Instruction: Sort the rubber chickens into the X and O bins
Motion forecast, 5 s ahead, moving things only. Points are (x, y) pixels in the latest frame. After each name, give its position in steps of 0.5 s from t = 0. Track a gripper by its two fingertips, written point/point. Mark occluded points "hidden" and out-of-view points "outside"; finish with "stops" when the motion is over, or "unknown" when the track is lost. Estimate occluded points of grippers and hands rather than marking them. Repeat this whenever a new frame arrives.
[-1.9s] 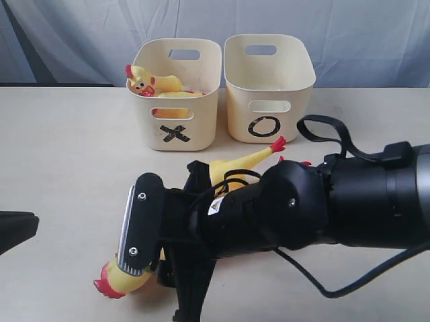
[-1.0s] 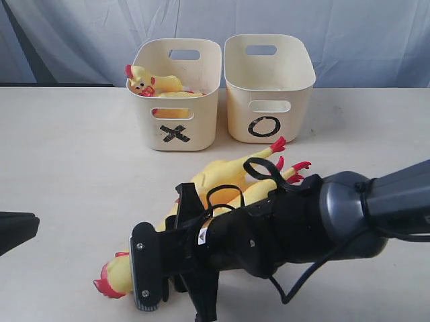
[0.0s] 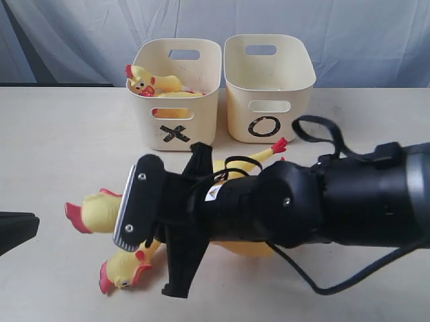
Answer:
yellow rubber chicken: (218, 220) (255, 163) (292, 105) (322, 72) (346, 44) (333, 19) (289, 18) (286, 25) (278, 42) (270, 58) (268, 62)
robot's right gripper: (151, 227)/(154, 209) (143, 155)/(153, 138) (252, 16)/(271, 10) outside outside outside outside outside outside (290, 3)/(296, 8) (283, 11)/(290, 16)

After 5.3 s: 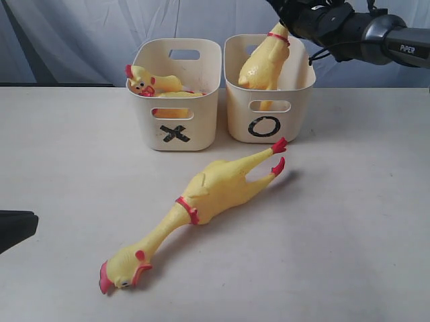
yellow rubber chicken: (198, 208) (198, 208) (198, 208) (198, 208) (198, 208) (198, 208) (198, 208) (198, 208) (198, 208) (198, 211) (194, 196)
robot's right gripper: (283, 13)/(290, 18) (274, 16)/(290, 26) (270, 21)/(286, 31) outside/(282, 3) (235, 36)/(242, 34) (172, 192)/(170, 183) (154, 238)/(135, 207) (163, 249)/(142, 220) (161, 249)/(142, 225) (156, 243)/(147, 231) (145, 212)/(140, 197)

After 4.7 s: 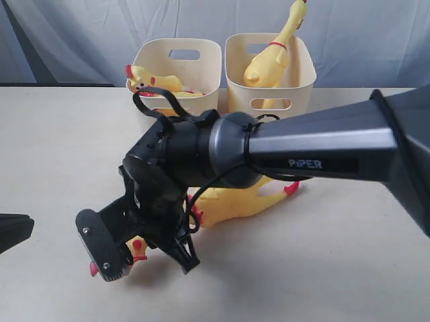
yellow rubber chicken: (198, 212) (191, 186) (204, 114) (226, 58) (268, 29) (295, 13) (295, 16) (298, 22) (294, 35) (289, 49) (284, 60)
robot's right gripper: (157, 237)/(148, 225) (135, 188)/(132, 172) (140, 49)/(148, 33) outside outside outside outside outside outside outside (270, 1)/outside

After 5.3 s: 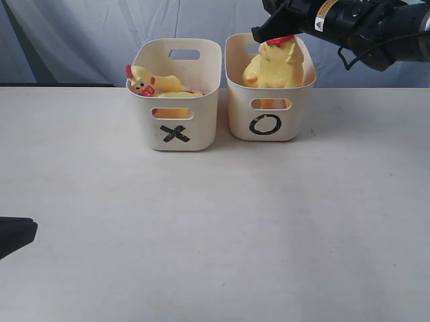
yellow rubber chicken: (280, 64) (279, 65) (272, 62) (256, 60) (246, 62) stops
robot's left gripper: (34, 230)/(34, 230) (34, 230)/(34, 230) (34, 230)/(34, 230) (34, 230)/(34, 230) (34, 230)/(34, 230) (34, 230)/(34, 230) (33, 229)/(33, 229) (31, 223)/(31, 223) (29, 220)/(29, 220) (27, 218)/(27, 219) outside
robot's right gripper: (266, 2)/outside (259, 6)/outside outside outside outside outside (313, 24)/(313, 24) (319, 68)/(319, 68) (331, 64)/(331, 64) (337, 60)/(337, 60) outside

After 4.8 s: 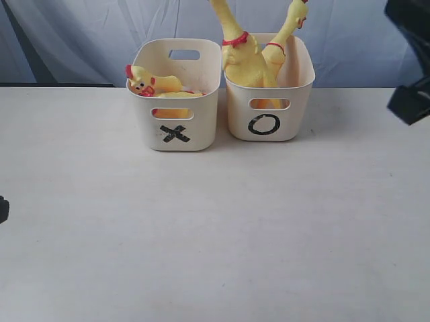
robot's left gripper: (7, 208)/(7, 208) outside outside outside outside outside outside outside outside outside outside

